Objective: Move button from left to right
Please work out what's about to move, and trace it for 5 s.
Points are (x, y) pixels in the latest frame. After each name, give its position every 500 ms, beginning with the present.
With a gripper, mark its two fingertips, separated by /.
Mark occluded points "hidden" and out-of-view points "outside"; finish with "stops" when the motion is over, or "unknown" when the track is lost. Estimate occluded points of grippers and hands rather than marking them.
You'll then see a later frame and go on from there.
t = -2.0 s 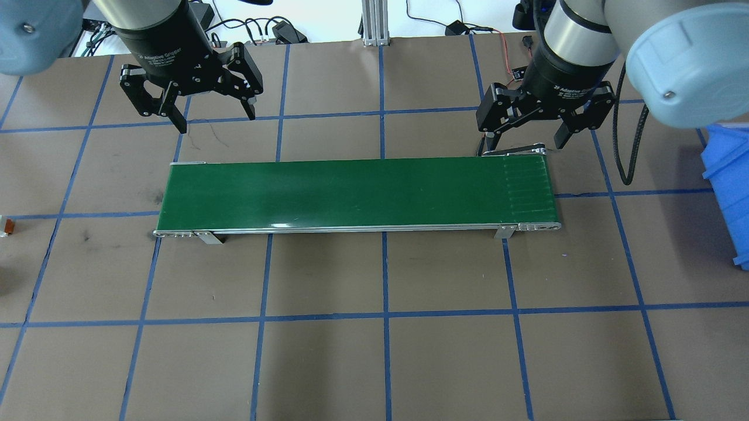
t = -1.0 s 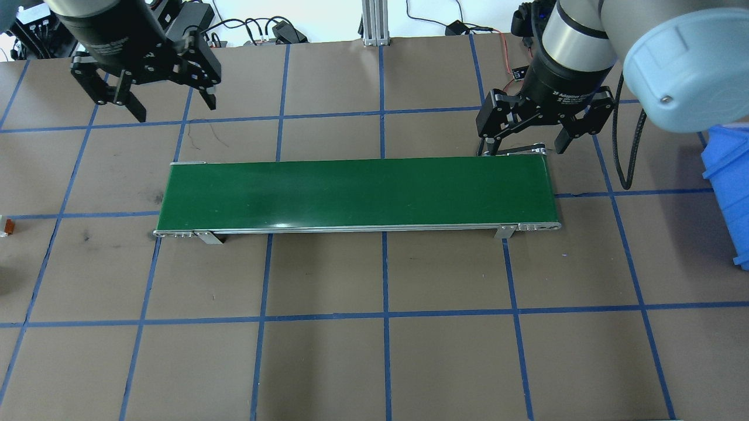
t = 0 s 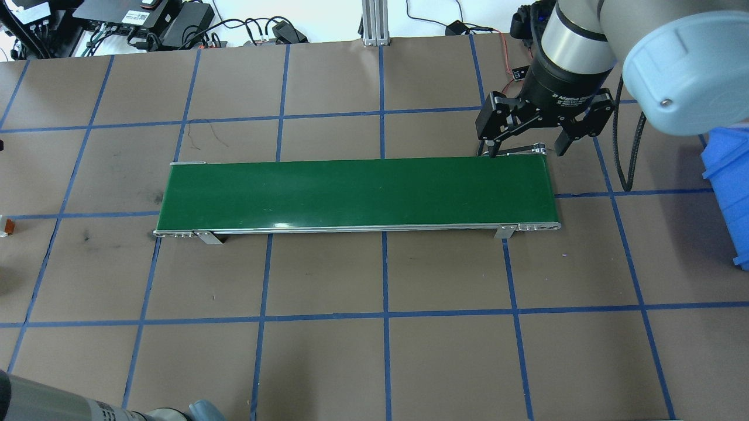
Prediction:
robot's left gripper: outside/(0, 146) outside outside outside outside outside outside/(2, 217) outside/(8, 224) outside/(8, 227) outside/(2, 228) outside

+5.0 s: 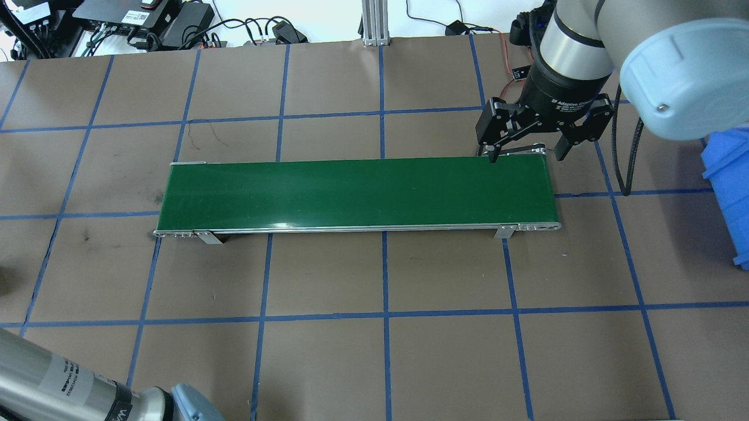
green-capped push button: hidden hidden (43, 170) (115, 187) (157, 177) (177, 174) (182, 177) (185, 186) (186, 194) (200, 197) (224, 197)
robot's left gripper: outside outside (48, 175)/(52, 172) (127, 197)/(130, 193) (168, 184)/(170, 180) (182, 180)/(183, 176) (185, 183)/(187, 180) (188, 194)/(193, 185) (182, 211)/(195, 185) (171, 218)/(191, 182) (168, 217)/(188, 181)

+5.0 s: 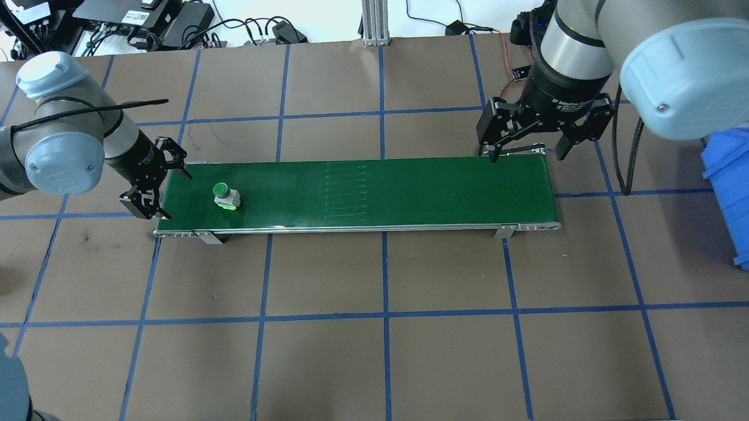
green-capped push button: (226, 196) (250, 196) (273, 196) (299, 194) (328, 194) (352, 193) (381, 193) (409, 192) (436, 192) (463, 191) (490, 190)
robot's left gripper: (168, 217)/(188, 180) (149, 186)/(181, 152) (159, 146)/(209, 120) (151, 113)/(212, 91) (136, 95)/(204, 80) (139, 86)/(206, 70) (131, 77)/(200, 62) stops
robot's right gripper: (494, 156)/(556, 155) (488, 153)/(548, 152) (478, 149)/(530, 149) (474, 182)/(521, 182) (470, 184)/(516, 189) (481, 181)/(524, 189) (482, 183)/(525, 191) (480, 182)/(523, 191) (466, 174)/(508, 189) (457, 170)/(498, 186) (482, 191)/(489, 193)

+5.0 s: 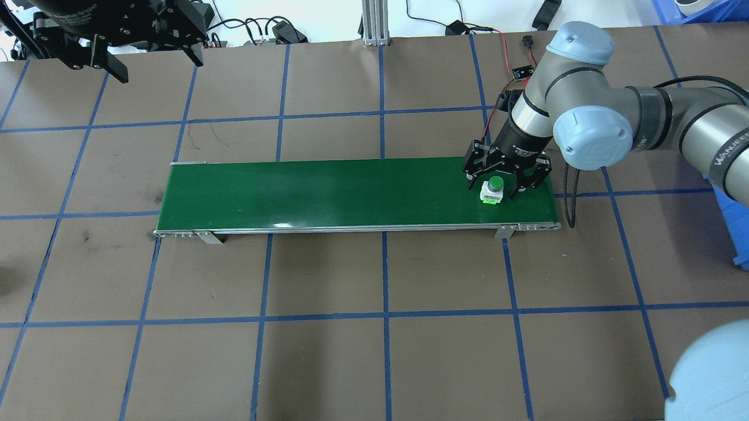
green-capped push button: (493, 189) (514, 182) (583, 154) (698, 152) hidden hidden hidden hidden hidden hidden hidden
robot's right gripper: (484, 193)/(490, 194) (507, 188)/(507, 188) (578, 159)/(578, 159) (693, 159)/(693, 159) outside outside outside outside outside (737, 144)/outside (576, 134)/(637, 110)

